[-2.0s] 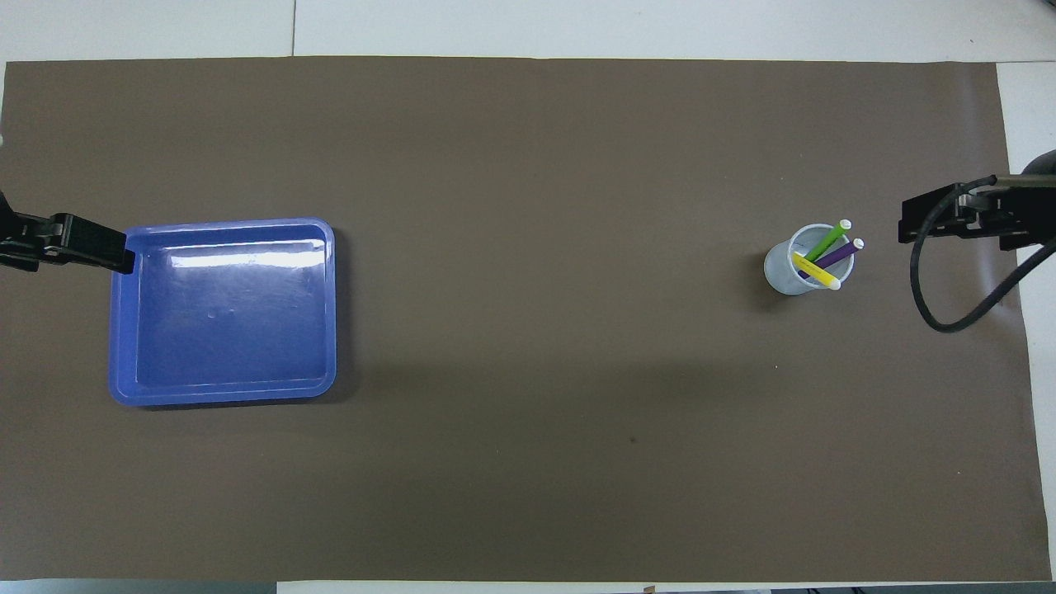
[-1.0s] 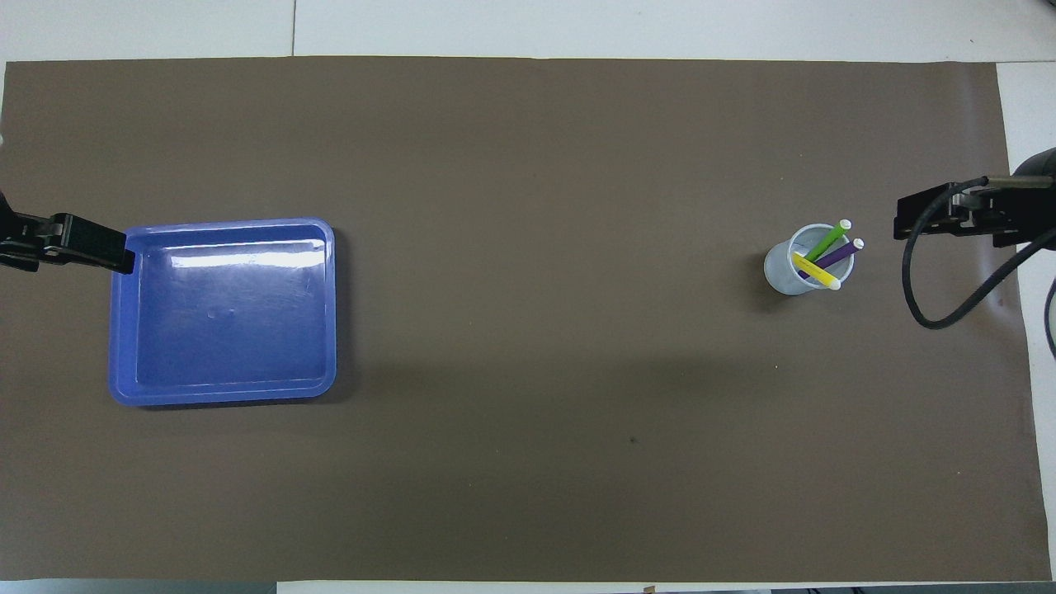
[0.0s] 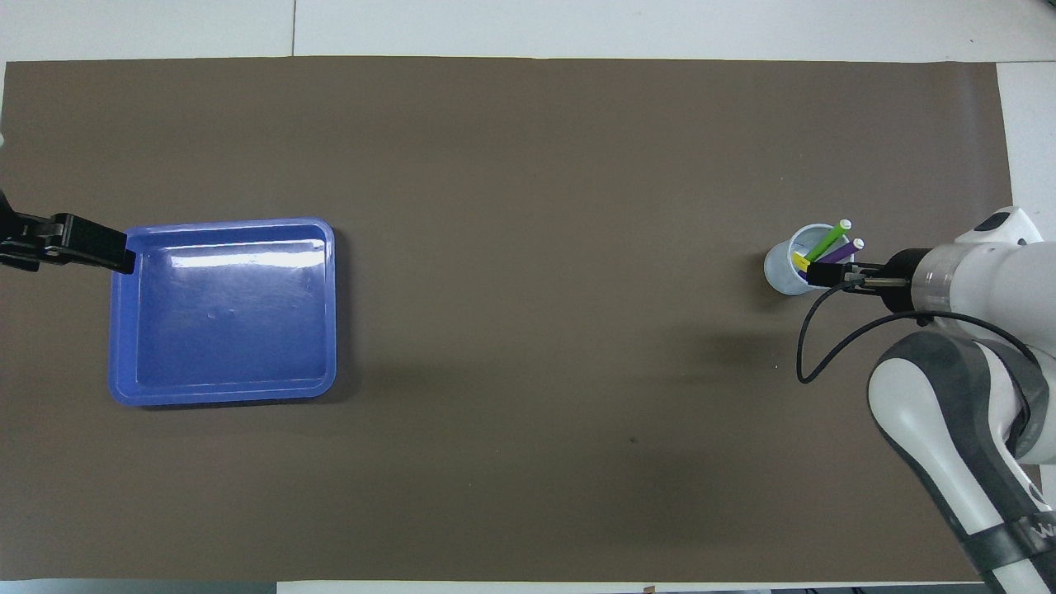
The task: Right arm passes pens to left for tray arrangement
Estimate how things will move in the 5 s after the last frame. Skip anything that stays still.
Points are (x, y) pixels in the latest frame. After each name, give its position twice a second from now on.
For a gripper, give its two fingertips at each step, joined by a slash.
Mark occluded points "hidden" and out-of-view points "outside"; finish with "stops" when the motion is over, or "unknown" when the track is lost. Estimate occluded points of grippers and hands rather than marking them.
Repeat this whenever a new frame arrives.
yellow pen: (812, 269) (812, 269) (809, 264) (816, 258) (835, 262) (760, 258) (600, 249) (564, 259) (507, 273) (451, 288) (442, 290)
robot's left gripper: (121, 262)/(31, 260) (121, 262)/(31, 260) (139, 254)/(52, 266) (204, 184)/(146, 249) (247, 140)/(228, 235) (299, 150)/(295, 249) (365, 173)/(361, 268) (419, 177)/(413, 272) (436, 193)/(426, 287) (422, 213)/(408, 306) (444, 233)/(428, 319)
robot's right gripper: (873, 279)/(810, 272) (847, 286)/(797, 281) (828, 276)/(817, 275) (835, 266)/(824, 266) (884, 275)/(871, 275) (779, 264)/(767, 259) (615, 266)/(603, 258) (524, 284)/(511, 275) (480, 304)/(466, 296) stops

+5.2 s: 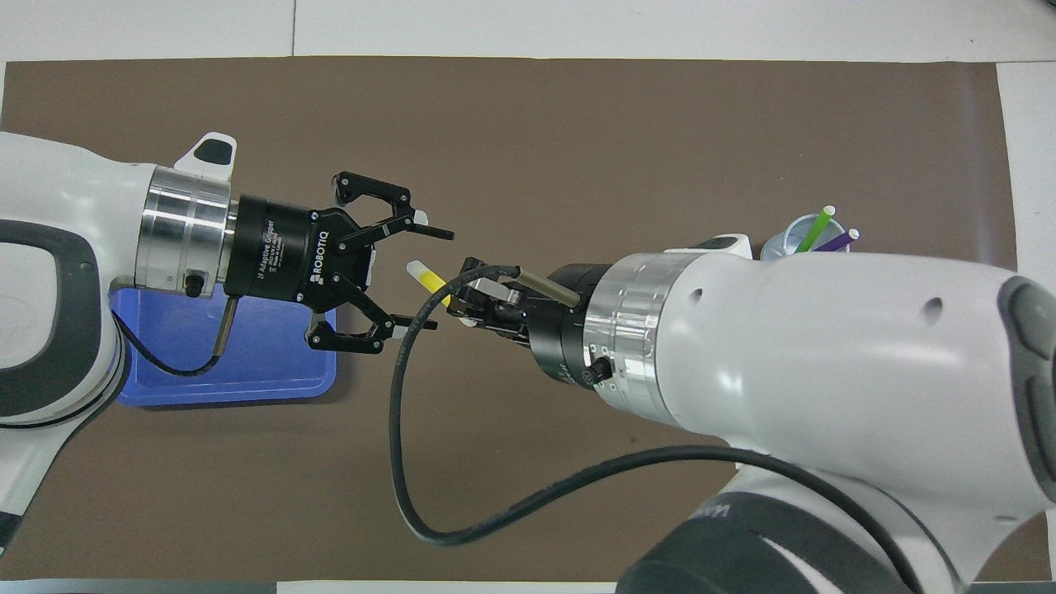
yellow pen: (442, 290) (442, 292) (442, 297) (441, 299) (437, 299) (412, 306) (311, 307) (253, 294) (261, 295) (271, 306) (275, 308)
robot's left gripper: (447, 238)/(432, 319) (454, 259)/(444, 310) (451, 284)/(446, 304) (450, 285)/(446, 304) (445, 282)/(440, 301) (386, 293)/(377, 306) (281, 291)/(269, 296) (258, 278)/(246, 279) (268, 288)/(257, 289) (278, 299)/(267, 300) (284, 302)/(262, 306)
robot's right gripper: (475, 309)/(460, 301) (475, 309)/(460, 301) (477, 306)/(462, 298) (481, 308)/(458, 296) (574, 295)/(496, 258) (761, 244)/(684, 232) (869, 215)/(797, 218) (856, 204)/(804, 206) (839, 208)/(793, 211) (829, 218)/(799, 220) (835, 206)/(822, 207)

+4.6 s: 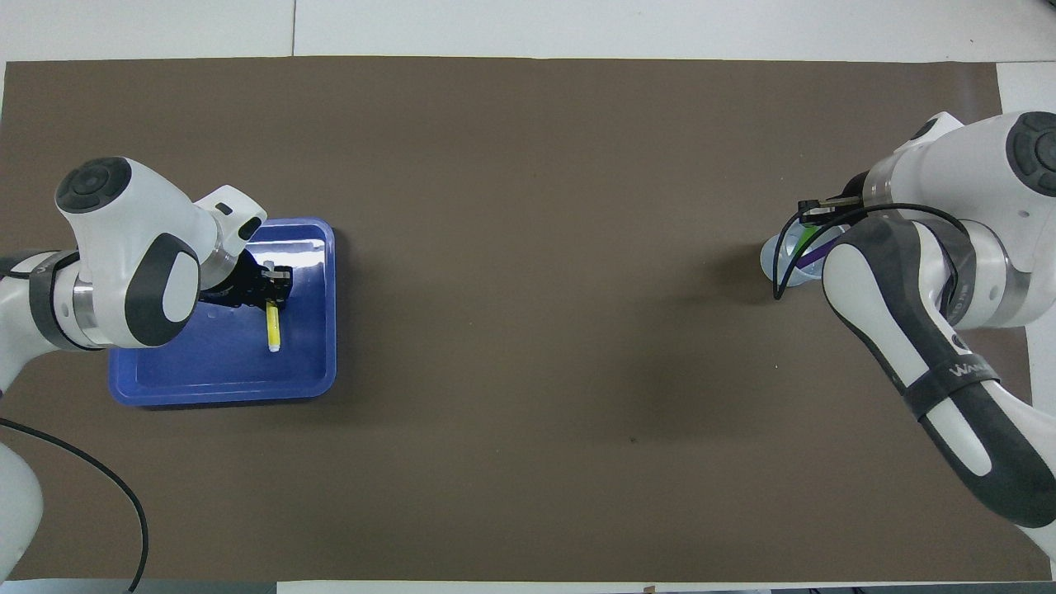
green pen: (807, 238) (814, 232) (819, 212) (748, 194) (587, 200) (499, 211) (467, 220) (455, 224) stops
robot's left gripper: (279, 300)/(268, 302) (287, 301)/(258, 306) (296, 295)/(239, 305) (275, 272)/(214, 287) (262, 233)/(203, 276) (267, 201)/(239, 288) (361, 189)/(380, 285) (395, 207)/(432, 295) (409, 186)/(450, 267) (412, 184)/(452, 264) (431, 197)/(459, 254)
robot's right gripper: (825, 218)/(803, 219) (842, 203)/(829, 204) (875, 189)/(861, 189) (744, 166)/(733, 157) (604, 191)/(595, 178) (525, 203)/(516, 188) (493, 216)/(485, 200) stops

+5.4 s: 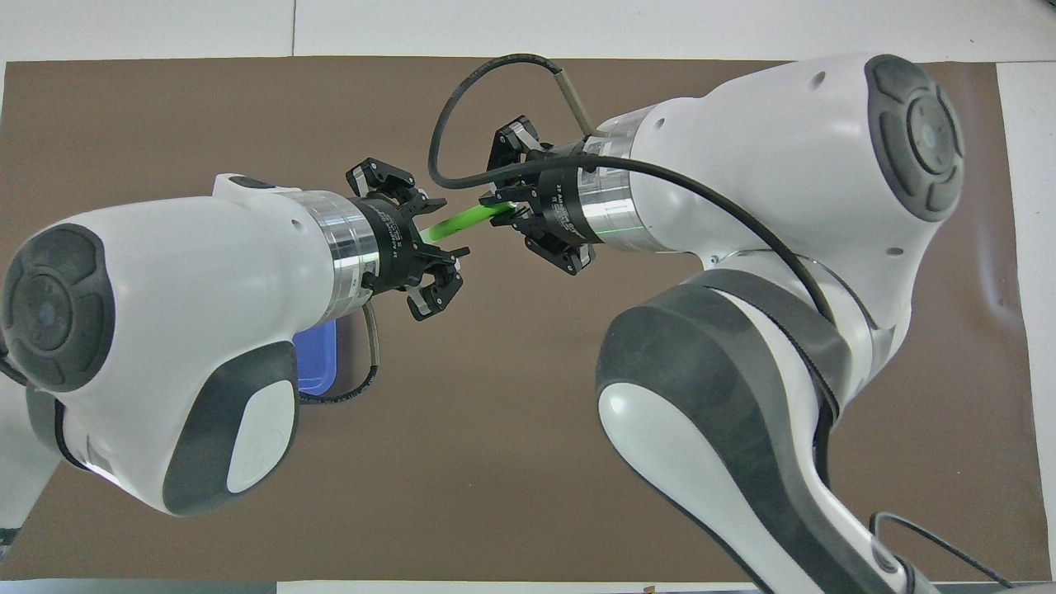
green pen: (457, 223) (459, 223) (457, 219) (439, 207) (353, 217) (236, 272) (206, 293) (209, 294) (213, 295) (219, 298) (223, 299)
purple pen: hidden hidden hidden hidden hidden (815, 238) (814, 238) (811, 235) (808, 232) (820, 230) (795, 230)
robot's left gripper: (436, 203)/(458, 248) (446, 218)/(453, 233) (444, 216)/(451, 231) (422, 202)/(428, 217) (315, 208)/(314, 223) (234, 250)/(227, 260) (210, 277)/(199, 280) (215, 277)/(204, 280) (222, 284)/(212, 286) (231, 282)/(201, 288) (234, 278)/(179, 289)
robot's right gripper: (499, 213)/(491, 197) (500, 212)/(492, 197) (504, 217)/(488, 190) (621, 226)/(562, 168) (777, 217)/(717, 180) (856, 221)/(799, 199) (851, 216)/(806, 202) (842, 221)/(803, 208) (827, 210)/(815, 206) (855, 199)/(843, 195) (809, 199)/(797, 193)

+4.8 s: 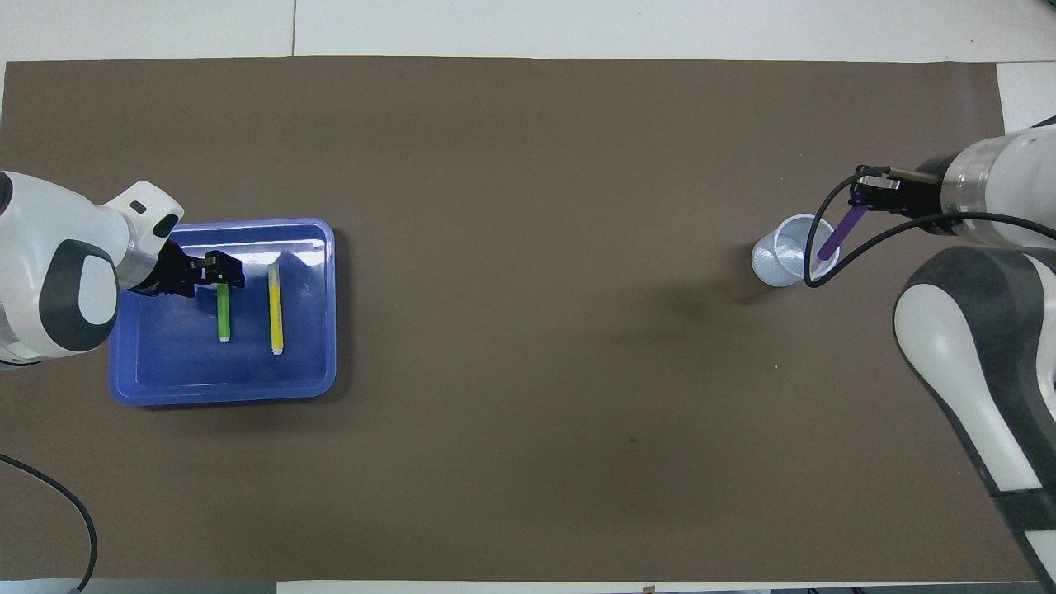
purple pen: (843, 228) (684, 234) (550, 217) (481, 234) (468, 243) (461, 249) (455, 255) stops
robot's left gripper: (238, 278)/(184, 289) (207, 258)/(146, 269) (209, 242)/(143, 273) (249, 214)/(212, 297) (343, 224)/(351, 321) (406, 237)/(436, 326) (419, 222)/(454, 304) (427, 228)/(458, 307) (441, 246)/(458, 290) (441, 252)/(447, 267) (439, 250)/(445, 265)
robot's right gripper: (850, 199)/(836, 195) (715, 201)/(705, 190) (591, 199)/(585, 184) (533, 217)/(527, 202) (500, 241)/(493, 226) stops

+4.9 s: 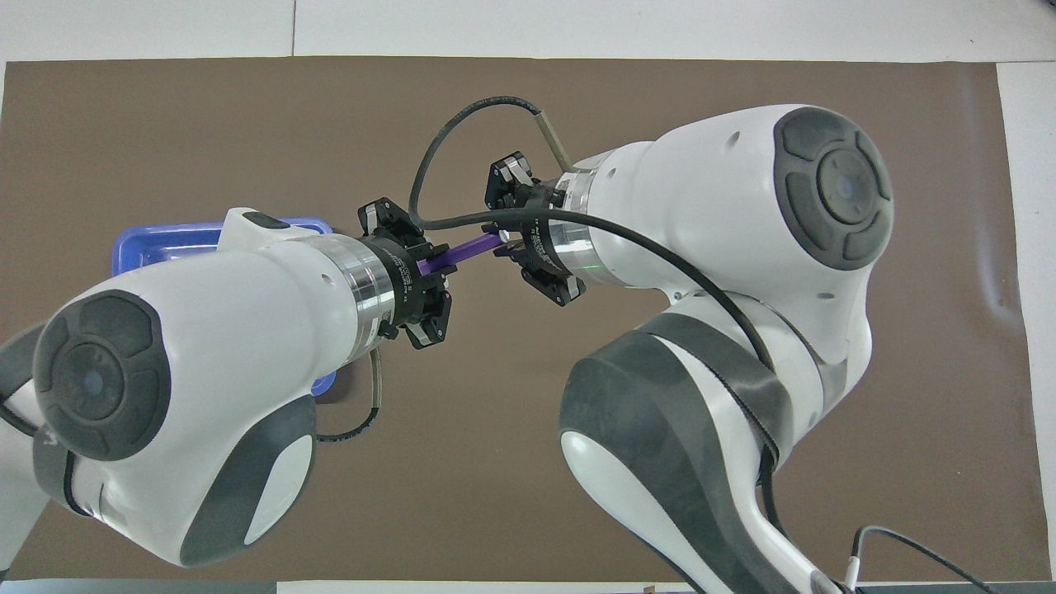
purple pen: (454, 256) (433, 244) (335, 208) (268, 246) (186, 290) (161, 310) (163, 316) (167, 319) (156, 322) stops
robot's left gripper: (439, 250)/(445, 265) (423, 241)/(429, 256) (308, 197)/(311, 212) (246, 234)/(241, 246) (181, 275)/(172, 281) (161, 303)/(150, 305) (167, 308)/(156, 310) (180, 308)/(151, 313) (189, 304)/(131, 313) (187, 301)/(128, 310) (182, 265)/(118, 271)
robot's right gripper: (501, 242)/(493, 226) (588, 232)/(539, 168) (757, 214)/(691, 173) (953, 201)/(873, 182) (1034, 243)/(942, 230) (1026, 251)/(933, 241) (1016, 248)/(921, 241) (1009, 246)/(914, 240) (1005, 255)/(911, 248) stops

